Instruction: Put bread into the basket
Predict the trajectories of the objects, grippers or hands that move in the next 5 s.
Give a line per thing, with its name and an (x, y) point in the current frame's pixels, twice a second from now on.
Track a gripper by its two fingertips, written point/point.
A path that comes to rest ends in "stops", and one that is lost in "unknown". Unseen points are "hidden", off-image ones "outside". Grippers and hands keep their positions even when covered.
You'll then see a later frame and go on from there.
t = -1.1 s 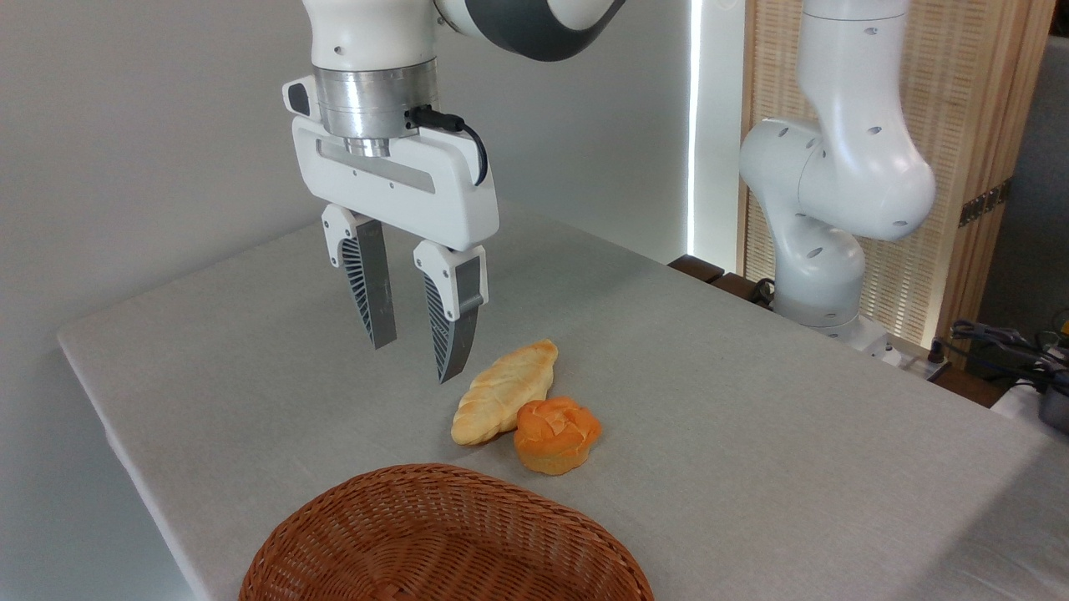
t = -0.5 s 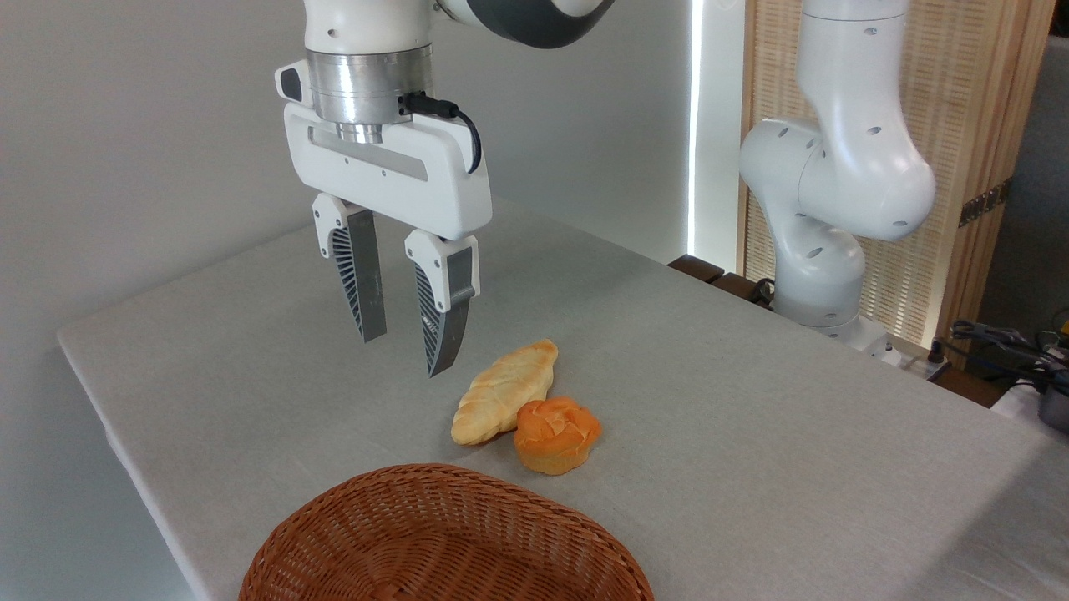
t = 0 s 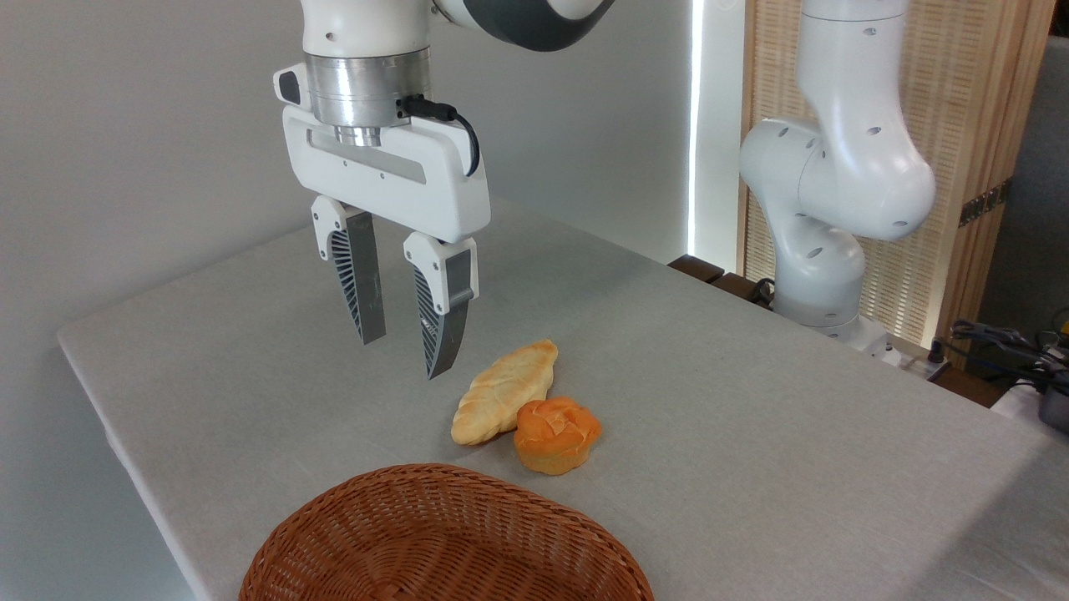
robot gripper: (372, 341)/(438, 376) (378, 342)/(440, 377) (390, 346)/(448, 380) stops

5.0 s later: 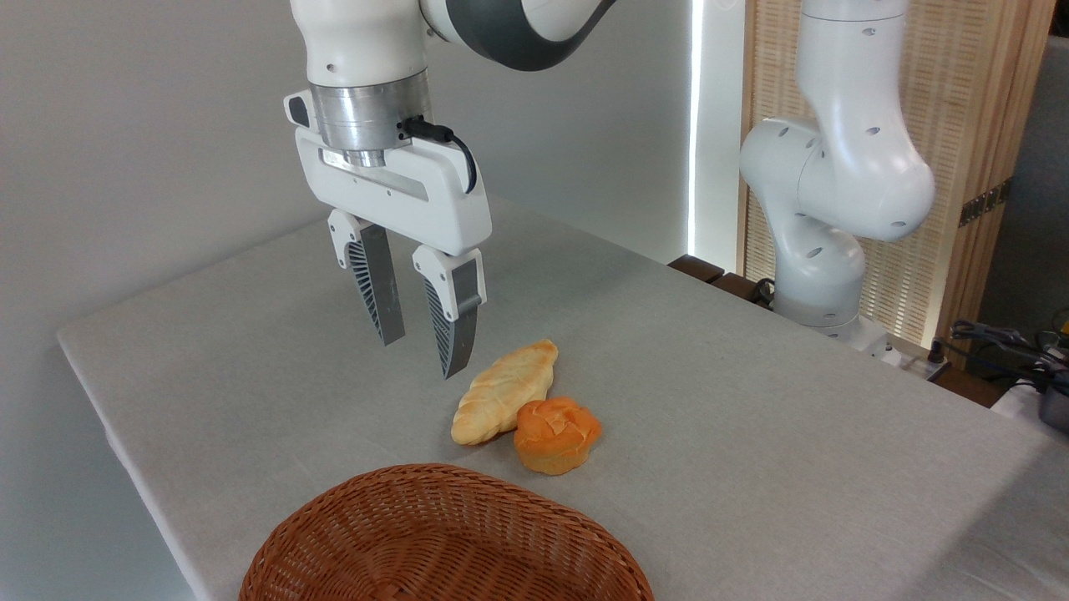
long pale yellow bread: (504, 392) (504, 392) (504, 392) (495, 389) (479, 383) (462, 378) (411, 370) (343, 430) (314, 500) (333, 531) (352, 561)
robot gripper: (393, 342)/(453, 376) (426, 337)/(484, 367) (465, 363)/(524, 389) (474, 370)/(528, 393) (461, 362)/(509, 386) (449, 355)/(490, 379) (402, 346)/(442, 372) (338, 398)/(383, 434) (308, 460)/(353, 498) (300, 448)/(357, 487) (292, 436)/(360, 475)

